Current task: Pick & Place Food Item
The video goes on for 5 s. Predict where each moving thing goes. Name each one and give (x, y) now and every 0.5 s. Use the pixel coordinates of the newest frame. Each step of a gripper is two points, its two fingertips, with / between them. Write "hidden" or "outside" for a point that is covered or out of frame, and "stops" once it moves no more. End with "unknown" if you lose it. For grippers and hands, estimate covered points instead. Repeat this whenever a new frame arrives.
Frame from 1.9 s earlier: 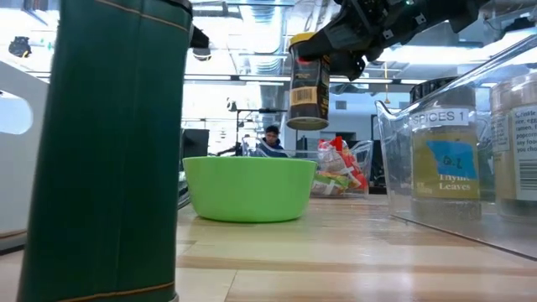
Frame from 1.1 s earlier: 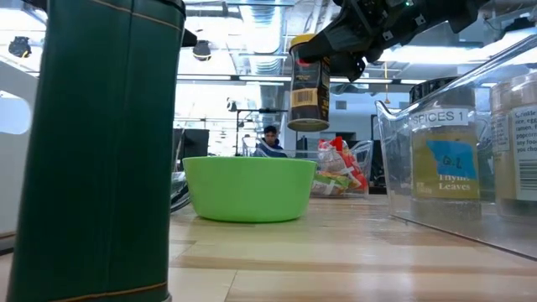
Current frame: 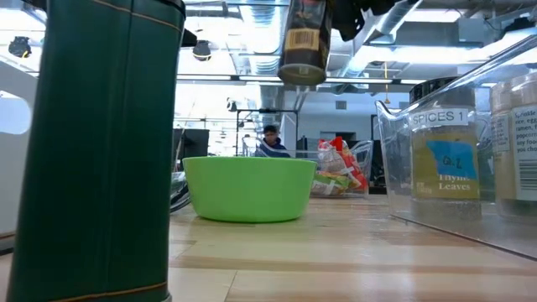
dark spice jar with yellow lid: (307, 30) (307, 35) (382, 33) (457, 31) (518, 32) (525, 52) (535, 100) (535, 100) (535, 99) (535, 100) (535, 114)
robot's right gripper: outside/(295, 16) outside/(296, 17) outside outside outside outside/(497, 29) outside/(514, 58) outside/(512, 49) outside/(500, 59) outside/(506, 59) outside/(502, 63)

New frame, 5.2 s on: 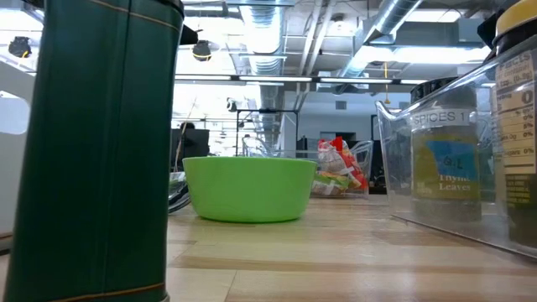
robot's left gripper: (200, 35)/(200, 32) (200, 35)/(200, 32) (200, 35)/(200, 32) (200, 35)/(200, 32) (200, 35)/(200, 32) (200, 35)/(200, 32) (200, 35)/(200, 32) (205, 15)/(205, 12) (199, 44)/(199, 41) (159, 133)/(158, 133) (144, 162)/(142, 163)
robot's right gripper: outside/(501, 64) outside/(499, 42) outside outside outside/(361, 18) (348, 30)/(355, 49) (372, 67)/(380, 80) (379, 77)/(386, 86) (375, 82)/(384, 89) stops

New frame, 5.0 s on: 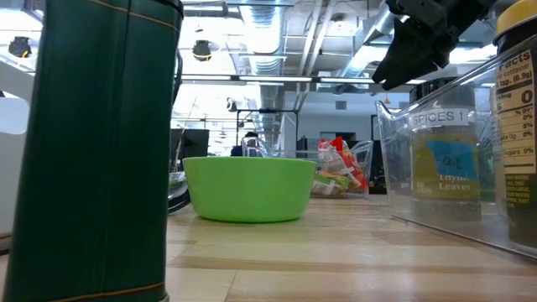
yellow and pink candy packet: hidden hidden hidden hidden hidden (158, 175) (158, 173) (169, 154) (188, 127) (206, 83) (217, 48)
robot's left gripper: (144, 162)/(142, 163) (145, 161)/(142, 163) (145, 160)/(141, 164) (143, 177)/(139, 181) (149, 177)/(147, 180) (148, 178)/(148, 178) (151, 177)/(151, 177) (165, 148)/(165, 148) (185, 89)/(185, 89) (205, 37)/(205, 37) outside

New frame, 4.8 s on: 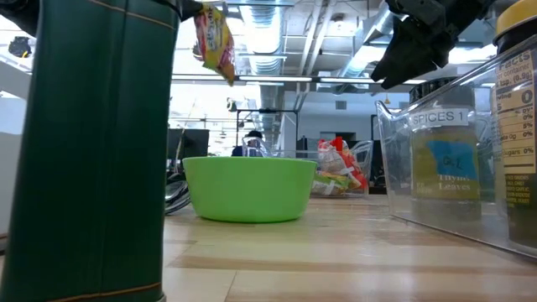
yellow and pink candy packet: (215, 44) (221, 55) (251, 89) (263, 120) (262, 137) (262, 144) (262, 150) (269, 162) (275, 170) stops
robot's left gripper: (206, 2)/(206, 2) (222, 13)/(222, 13) (259, 47)/(259, 47) (270, 95)/(270, 95) (268, 107)/(268, 107) (264, 118)/(264, 118) (262, 124)/(262, 124) (261, 124)/(263, 124) (267, 108)/(272, 104) (271, 100)/(273, 97) (263, 111)/(263, 111)

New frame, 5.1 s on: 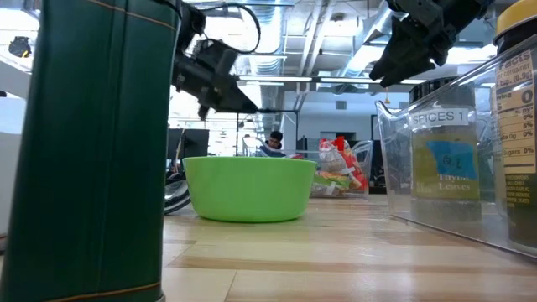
robot's left gripper: (257, 106)/(257, 106) (212, 87)/(212, 87) (189, 105)/(189, 105) (180, 113)/(180, 113) (192, 104)/(192, 104) (192, 145)/(192, 145) (211, 157)/(211, 157) (210, 158)/(210, 158) (211, 172)/(211, 172) (210, 178)/(210, 178) (207, 181)/(207, 181)
robot's right gripper: (371, 79)/(381, 86) (371, 79)/(381, 86) (371, 78)/(380, 85) (370, 78)/(380, 85) (369, 77)/(379, 85) (369, 77)/(379, 84) (368, 80)/(378, 87) (366, 95)/(375, 98) (355, 82)/(362, 86) stops

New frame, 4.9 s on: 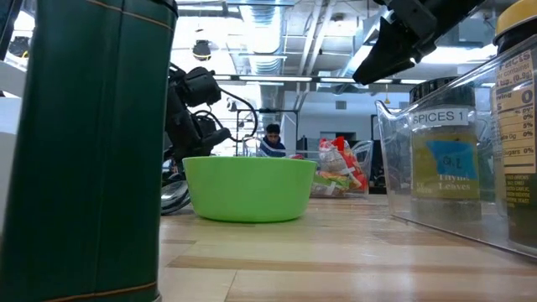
robot's left gripper: (207, 181)/(207, 181) (206, 180)/(206, 180) (207, 187)/(207, 187) (201, 177)/(201, 177) (211, 174)/(211, 174) (209, 185)/(209, 185) (206, 189)/(206, 189) (203, 191)/(203, 191) (203, 181)/(203, 181) (201, 166)/(201, 166) (186, 172)/(186, 172)

